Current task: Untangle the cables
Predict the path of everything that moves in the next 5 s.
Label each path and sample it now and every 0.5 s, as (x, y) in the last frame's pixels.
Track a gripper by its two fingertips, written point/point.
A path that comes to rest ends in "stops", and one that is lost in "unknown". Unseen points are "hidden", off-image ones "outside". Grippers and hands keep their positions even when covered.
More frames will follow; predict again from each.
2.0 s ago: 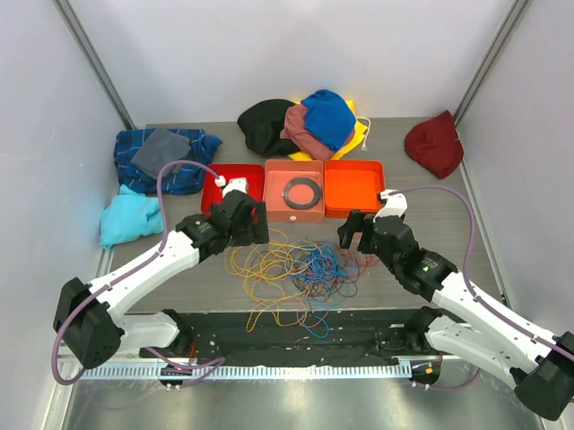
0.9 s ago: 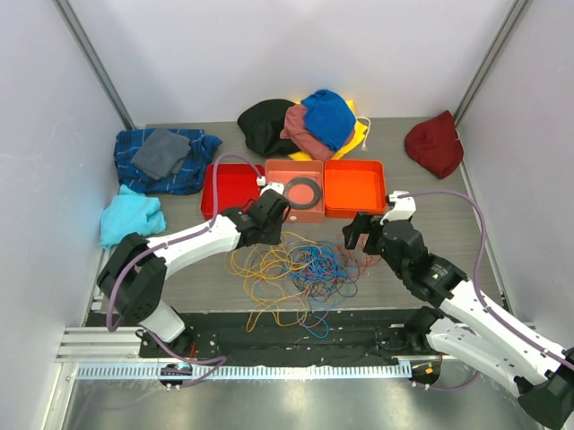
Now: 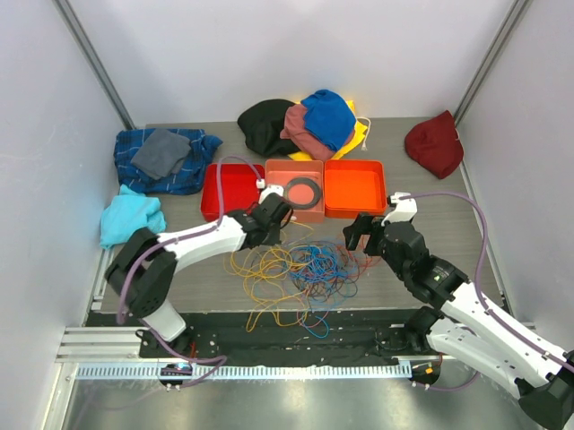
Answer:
yellow cable: (276, 245) (271, 207) (248, 168) (238, 146) (233, 122) (243, 125) (249, 128) (233, 146) (240, 171) (239, 187) (242, 191)
robot's left gripper: (271, 236)/(271, 236) (254, 173)/(255, 173) (225, 119)/(226, 119) (208, 72)/(209, 72) (212, 52)/(213, 52) (226, 71)/(227, 71) (209, 84)/(210, 84) (205, 104)/(205, 104) (211, 135)/(212, 135) (215, 171)/(220, 170) (198, 175)/(220, 170)
robot's right gripper: (345, 229)/(376, 230) (342, 232)/(371, 232) (342, 224)/(371, 224) (344, 223)/(373, 223) (316, 229)/(342, 225) (306, 235)/(333, 228) (337, 234)/(366, 230) (342, 236)/(372, 233) (341, 240)/(371, 237) (337, 243)/(367, 240) (337, 242)/(367, 239)

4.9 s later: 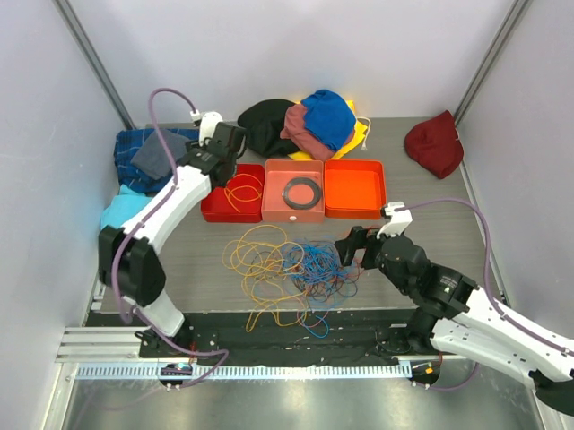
yellow cable: (259, 251) (259, 251) (259, 251) (259, 251) (264, 253) (264, 254) (264, 255) (261, 253) (257, 251) (256, 251) (249, 226)
long yellow cable: (256, 262) (256, 262) (256, 262) (256, 263) (259, 266) (259, 266) (259, 267) (248, 270) (231, 273) stops
robot's left gripper: (198, 170)/(219, 165) (250, 236)/(273, 238) (258, 247)/(273, 249) (261, 229)/(261, 229) (288, 259)/(300, 263) (291, 265)/(303, 269) (288, 256)/(288, 256) (269, 217)/(269, 217) (269, 216)/(269, 216) (271, 220)/(271, 220) (273, 197)/(273, 197)
robot's right gripper: (336, 243)/(367, 239) (338, 241)/(369, 241) (337, 243)/(367, 242) (334, 243)/(365, 243) (332, 243)/(363, 242) (334, 242)/(365, 241) (334, 242)/(365, 241) (327, 244)/(356, 242) (298, 244)/(321, 235) (284, 244)/(306, 235) (277, 248)/(299, 237)

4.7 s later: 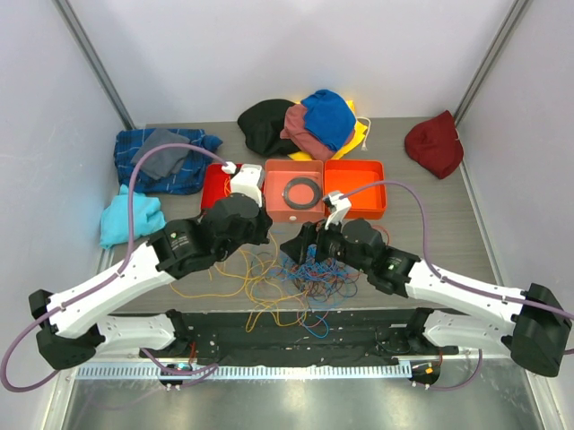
yellow cable: (256, 251) (244, 209) (246, 192) (253, 186) (256, 187) (262, 193) (266, 207) (269, 224) (273, 232) (260, 214) (244, 191)
robot's left gripper: (270, 220)/(271, 220) (263, 149)/(263, 149) (271, 101)/(272, 101) (283, 106)/(284, 107) (285, 122)/(286, 122) (256, 143)/(256, 143) (251, 183)/(268, 188) (268, 207)/(287, 217) (288, 223)/(305, 233) (273, 208)/(274, 208) (240, 168)/(240, 168)
robot's right gripper: (282, 246)/(304, 236) (279, 246)/(301, 235) (265, 250)/(286, 237) (237, 261)/(258, 245) (242, 248)/(248, 245) (270, 198)/(270, 198) (290, 183)/(290, 183) (289, 193)/(289, 193) (282, 198)/(282, 198) (286, 220)/(317, 207) (305, 239)/(335, 228)

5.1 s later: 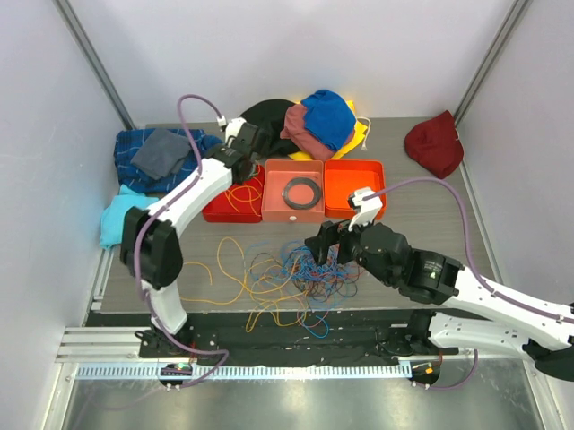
yellow cable: (240, 186) (237, 190) (236, 186) (235, 186) (234, 186) (228, 186) stops
robot's left gripper: (240, 175)/(240, 175) (222, 181)/(222, 181) (218, 176)/(218, 176) (209, 173)/(227, 166) (204, 185)/(224, 179) (192, 207)/(208, 192) (193, 214)/(197, 197) (192, 201)/(194, 190) (190, 193)/(190, 192) (213, 158)/(213, 158) (222, 148)/(222, 148)
robot's right gripper: (307, 240)/(337, 229) (308, 242)/(339, 232) (306, 244)/(337, 234) (306, 245)/(337, 234) (301, 247)/(332, 235) (303, 248)/(333, 237) stops

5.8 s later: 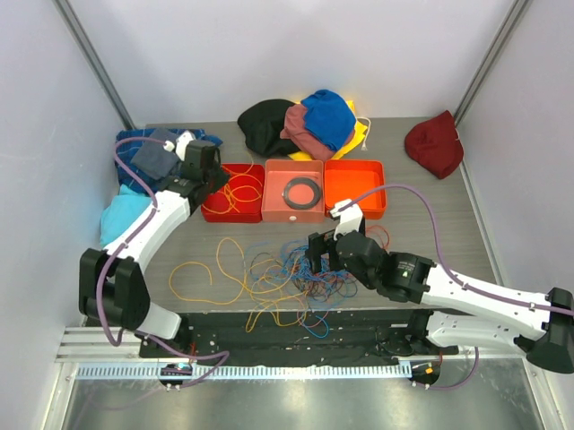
long yellow cable: (227, 274) (227, 274) (227, 274) (227, 274) (227, 274) (227, 274) (227, 274) (226, 260) (229, 204) (226, 151) (234, 144)
robot's left gripper: (224, 176)/(224, 176) (226, 183)/(226, 183) (229, 155)/(230, 155) (226, 193)/(234, 187) (206, 178)/(232, 161) (201, 246)/(228, 231) (219, 264)/(227, 258) (222, 240)/(222, 240) (202, 151)/(203, 151) (198, 89)/(199, 88) (209, 81)/(210, 81)

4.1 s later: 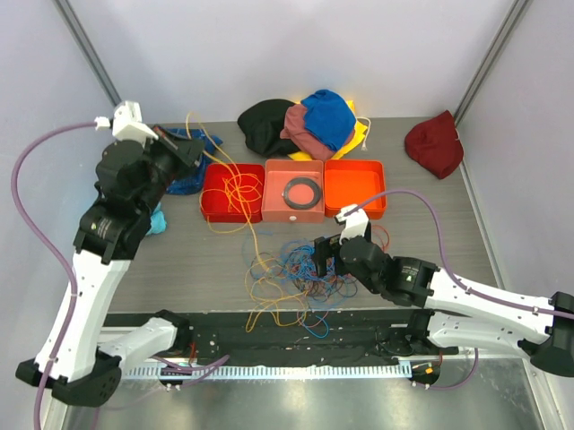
long yellow cable: (230, 191) (225, 140) (237, 147) (230, 159) (227, 170) (228, 175) (230, 177) (233, 185) (232, 183) (234, 186) (237, 191)
robot's left gripper: (202, 141)/(202, 141) (197, 82)/(198, 81) (214, 87)/(214, 87) (204, 123)/(204, 123) (184, 134)/(185, 134) (175, 105)/(175, 105) (200, 147)/(200, 147) (215, 171)/(216, 171) (230, 189)/(230, 188) (237, 206)/(237, 206) (229, 226)/(229, 226)
robot's right gripper: (313, 255)/(344, 244) (314, 252)/(345, 241) (319, 250)/(350, 240) (324, 251)/(356, 242) (323, 253)/(355, 243) (322, 253)/(354, 243) (323, 252)/(355, 243) (324, 254)/(356, 244) (323, 254)/(355, 245) (327, 255)/(359, 247) (327, 257)/(358, 248)

